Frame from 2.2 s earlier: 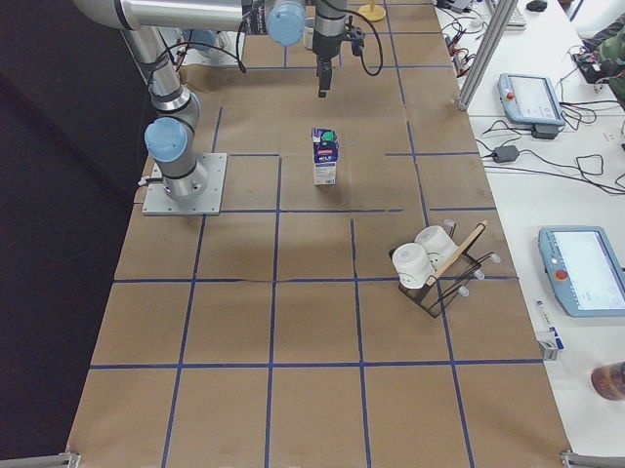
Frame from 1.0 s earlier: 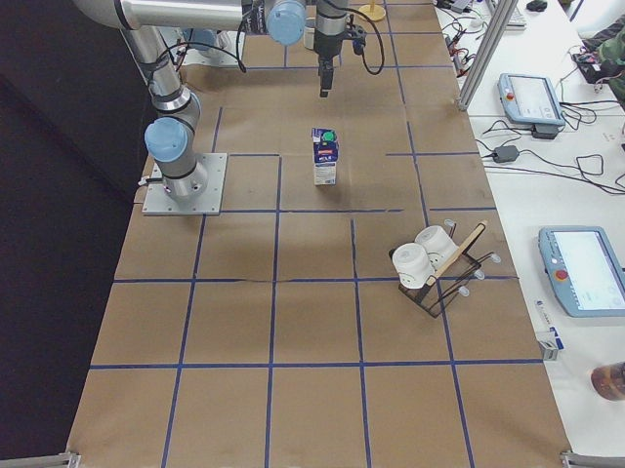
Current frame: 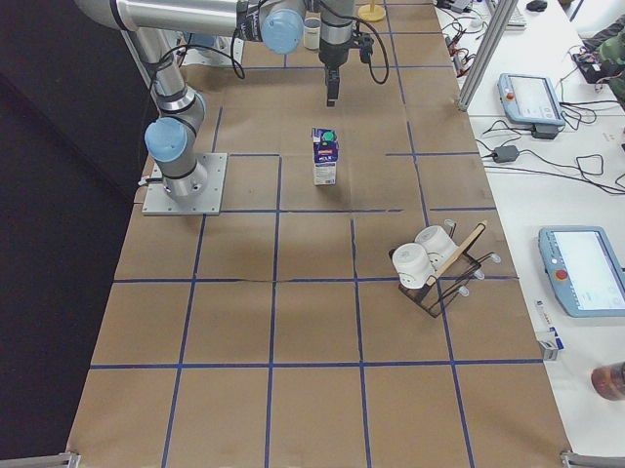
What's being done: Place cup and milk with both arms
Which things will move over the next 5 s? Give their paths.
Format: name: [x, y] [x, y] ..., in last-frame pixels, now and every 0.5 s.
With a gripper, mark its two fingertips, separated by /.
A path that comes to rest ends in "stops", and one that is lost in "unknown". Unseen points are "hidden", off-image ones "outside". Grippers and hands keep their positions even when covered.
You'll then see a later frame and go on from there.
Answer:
white mug: [313, 35] [313, 35] [313, 35] [313, 35] [313, 35] hidden hidden [373, 60] [378, 69] [384, 80] [388, 88]
robot's left gripper: outside outside outside [314, 5]/[313, 15] [314, 15]/[312, 25] [312, 23]/[312, 27] [326, 22]/[326, 22] [360, 40]/[360, 40] [383, 66]/[383, 66] [387, 78]/[387, 78] [383, 77]/[383, 77]
robot's right gripper: [329, 86]/[330, 106] [329, 85]/[330, 105] [330, 83]/[330, 103] [332, 72]/[331, 92] stops

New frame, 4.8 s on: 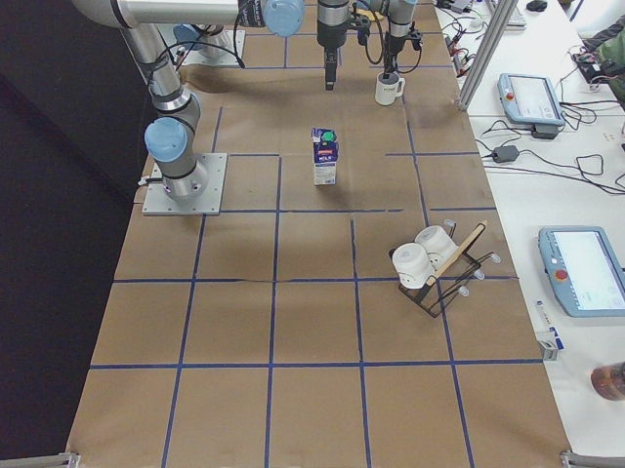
blue and white milk carton: [325, 157] [325, 157] [325, 157] [325, 157] [325, 157] [330, 151] [346, 132] [365, 112] [383, 95] [391, 92] [396, 94]
robot's left gripper: [384, 78]/[384, 78] [380, 66]/[382, 75] [363, 9]/[365, 22] outside outside outside stops
robot's right gripper: [330, 71]/[329, 90] [332, 82]/[333, 102] [327, 105]/[327, 127] [328, 124]/[329, 145] [330, 135]/[330, 155] [331, 139]/[332, 151] [350, 112]/[351, 124] [385, 84]/[387, 94] [395, 74]/[396, 84] [393, 77]/[394, 89] [394, 71]/[396, 88]

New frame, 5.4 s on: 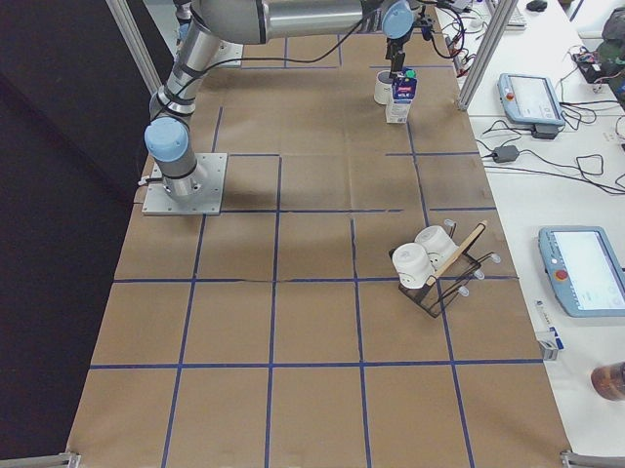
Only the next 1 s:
robot's right gripper: [387, 61]/[390, 79] [357, 61]/[360, 80] [320, 65]/[320, 85]

